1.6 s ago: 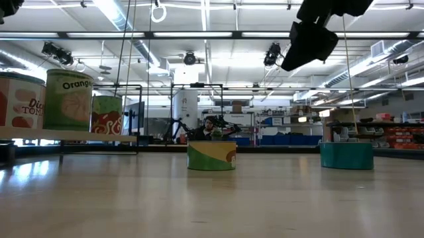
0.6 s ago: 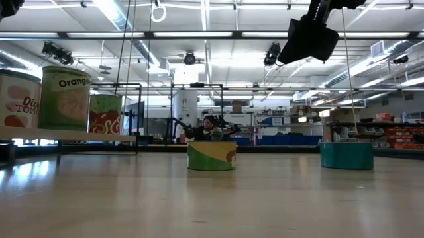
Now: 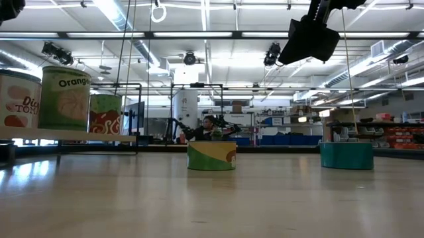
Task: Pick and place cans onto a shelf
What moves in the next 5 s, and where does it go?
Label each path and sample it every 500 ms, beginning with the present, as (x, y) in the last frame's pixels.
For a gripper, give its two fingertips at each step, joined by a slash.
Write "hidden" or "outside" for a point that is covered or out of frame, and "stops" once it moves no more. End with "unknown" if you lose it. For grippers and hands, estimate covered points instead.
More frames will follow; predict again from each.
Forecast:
robot's left gripper: outside outside outside (9, 10)/(9, 10) (110, 5)/(111, 5) (116, 4)/(116, 4) outside outside outside outside outside
robot's right gripper: (295, 2)/(284, 62) (290, 6)/(282, 63) (290, 7)/(281, 63) outside/(277, 58) (220, 40)/(245, 68) (208, 32)/(232, 66) (204, 24)/(227, 61) (204, 23)/(226, 60) (203, 22)/(225, 59) (201, 18)/(223, 56) (201, 17)/(223, 56)

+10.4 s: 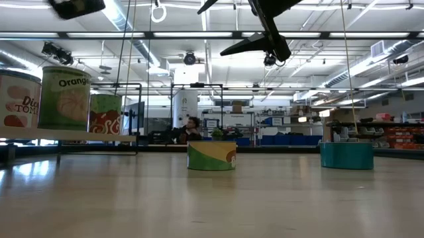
robot's left gripper: outside outside (118, 31)/(118, 31) (169, 59)/(171, 44) (198, 130)/(201, 133) (222, 146)/(227, 157) (221, 135)/(225, 143) (217, 147)/(223, 154) (207, 148)/(211, 153) (43, 18)/outside outside
robot's right gripper: (200, 15)/(221, 54) (200, 15)/(221, 54) (195, 2)/(214, 44) outside/(255, 4) outside outside/(275, 10) outside/(274, 10) outside/(274, 11) outside outside outside/(276, 10)

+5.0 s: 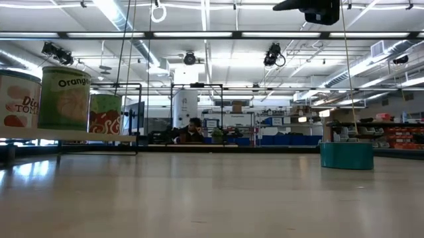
robot's right gripper: outside/(276, 10) outside outside outside outside outside outside outside outside outside outside

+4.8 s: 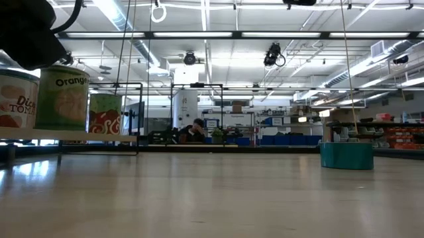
teal tuna can: (346, 155) (346, 155) (346, 155) (346, 155) (317, 155) (317, 155) (313, 155) (259, 155) (246, 155) (221, 155) (196, 155)
robot's left gripper: outside outside outside outside outside outside outside outside outside (147, 15)/outside (179, 80)/(178, 63)
robot's right gripper: outside outside outside/(306, 34) (402, 136)/(377, 134) (316, 138)/(300, 135) (341, 114)/(323, 114) (342, 146)/(341, 146) (286, 124)/(286, 124) (275, 151)/(275, 151) (268, 128)/(268, 128) (321, 76)/(320, 81)

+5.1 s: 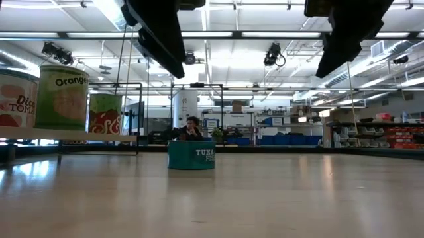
teal tuna can: (191, 155) (191, 155) (191, 155) (190, 154) (188, 154) (148, 95) (22, 19) hidden hidden hidden hidden
robot's left gripper: (183, 77)/(184, 61) (178, 122)/(173, 104) (189, 136)/(199, 136) (194, 140)/(206, 139) (192, 162)/(204, 168) (139, 109)/(154, 103) (2, 21)/(22, 3) outside outside outside outside
robot's right gripper: (322, 70)/(320, 78) (307, 72)/(309, 83) (308, 71)/(310, 85) (304, 73)/(307, 86) (298, 74)/(302, 87) (296, 75)/(301, 89) (292, 70)/(297, 89) (291, 71)/(296, 89) (290, 71)/(295, 90) stops

